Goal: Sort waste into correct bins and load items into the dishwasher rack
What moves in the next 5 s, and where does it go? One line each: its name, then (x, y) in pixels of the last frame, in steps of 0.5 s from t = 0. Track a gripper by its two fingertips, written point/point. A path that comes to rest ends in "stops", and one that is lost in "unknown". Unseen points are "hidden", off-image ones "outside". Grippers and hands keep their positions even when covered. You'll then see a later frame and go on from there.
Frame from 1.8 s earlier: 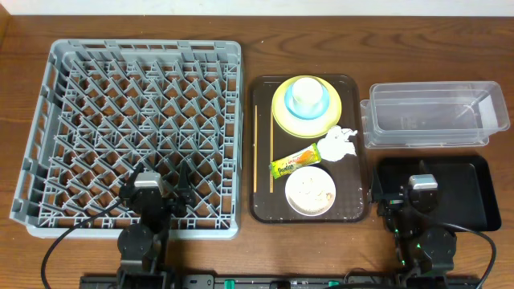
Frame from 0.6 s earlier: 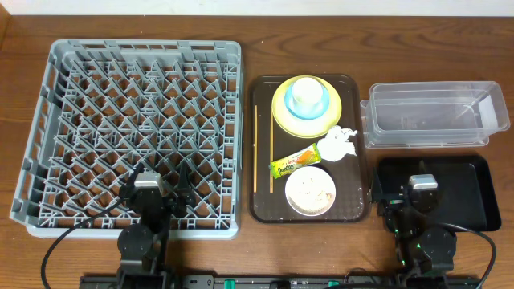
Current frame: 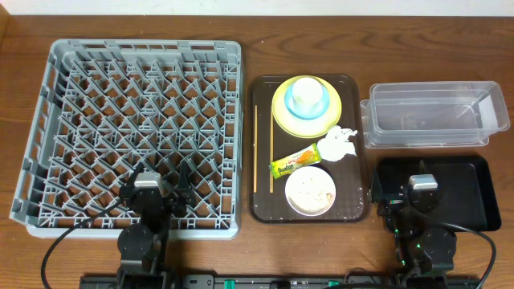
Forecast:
robot's left gripper: (140, 166)/(182, 165) (140, 166)/(182, 165) (140, 166)/(182, 165) (140, 166)/(182, 165) (140, 166)/(182, 165) (142, 156)/(187, 166) (139, 124)/(193, 130) (199, 119)/(201, 118) (233, 134)/(235, 134) (235, 125)/(237, 125) (240, 131)/(241, 131)

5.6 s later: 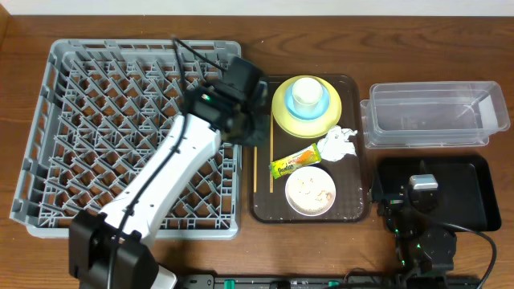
robot's left gripper: (256, 132)/(257, 133) (276, 136)/(282, 138) (271, 137)/(284, 142) (263, 135)/(274, 138) (256, 136)/(263, 137) stops

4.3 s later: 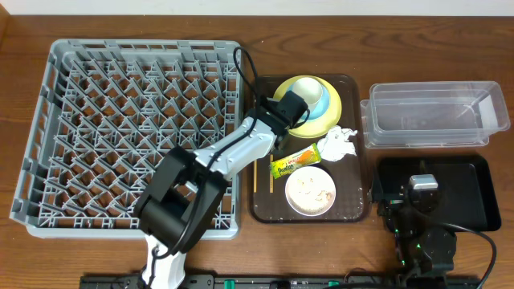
wooden chopstick: (255, 149) (258, 149) (260, 149) (263, 150) (266, 150) (248, 141) (217, 118) (222, 134) (224, 137) (227, 132) (229, 135)
robot's left gripper: (254, 139)/(263, 140) (255, 138)/(265, 140) (260, 140)/(269, 141) (264, 141)/(271, 141) (268, 142)/(269, 142) (270, 125)/(271, 125) (214, 98)/(215, 98) (221, 116)/(222, 116) (225, 118)/(226, 118) (228, 111)/(229, 111) (228, 108)/(230, 108)
robot's right gripper: (374, 164)/(419, 161) (374, 164)/(419, 161) (374, 164)/(419, 161) (374, 164)/(419, 161) (374, 164)/(419, 161) (374, 164)/(419, 161) (374, 164)/(419, 161) (375, 164)/(419, 162) (372, 167)/(416, 163) (370, 75)/(418, 65) (329, 32)/(361, 26)

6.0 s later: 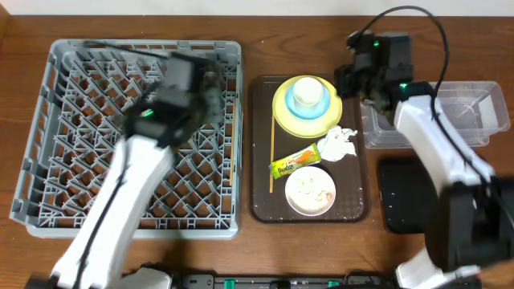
crumpled white napkin: (337, 144) (337, 144) (337, 144) (337, 144) (337, 144) (342, 131) (397, 105) (442, 102) (445, 112) (440, 119) (438, 121)
robot's left gripper: (195, 98)/(216, 96) (131, 118)/(162, 108) (137, 129)/(167, 116) (140, 134)/(173, 120) stops
robot's right gripper: (334, 70)/(335, 69) (246, 159)/(254, 157) (292, 139)/(305, 139) (320, 144)/(340, 148) (324, 149)/(342, 153) (336, 153)/(336, 153) (382, 110)/(382, 110) (451, 100)/(452, 101) (430, 98)/(452, 109) (349, 104)/(368, 105) (269, 162)/(288, 154)

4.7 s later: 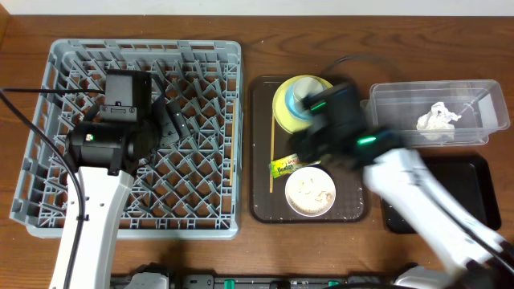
green and orange snack wrapper: (295, 161) hidden hidden (297, 157) (299, 156) (303, 157) (305, 159) (303, 160) (348, 105) (433, 102) (440, 106)
robot's right gripper: (288, 142)/(308, 137) (272, 165)/(289, 158) (280, 165)/(293, 160) (286, 160)/(303, 154) (292, 156)/(302, 153) (305, 126)/(305, 126) (329, 143)/(348, 143) (325, 155)/(326, 156) (351, 94)/(351, 94) (477, 102)/(477, 102) (457, 98)/(470, 105)

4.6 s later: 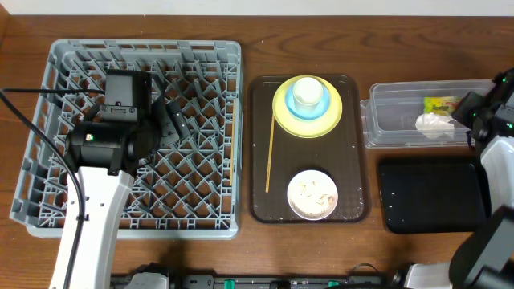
green and orange snack wrapper: (451, 105) (437, 106) (427, 107) stops
white bowl with food scraps: (312, 194) (312, 194) (312, 194) (312, 194) (314, 194) (319, 195) (323, 193) (326, 192) (349, 187) (386, 181) (415, 177)
robot's right gripper: (473, 103)/(473, 103) (452, 96)/(473, 108) (384, 111)/(408, 116) (292, 207)/(315, 199) (292, 213)/(302, 209) (299, 210)/(299, 210) (304, 192)/(304, 192) (298, 203)/(314, 197) (310, 201)/(310, 201) (348, 179)/(348, 179) (406, 162)/(406, 162)

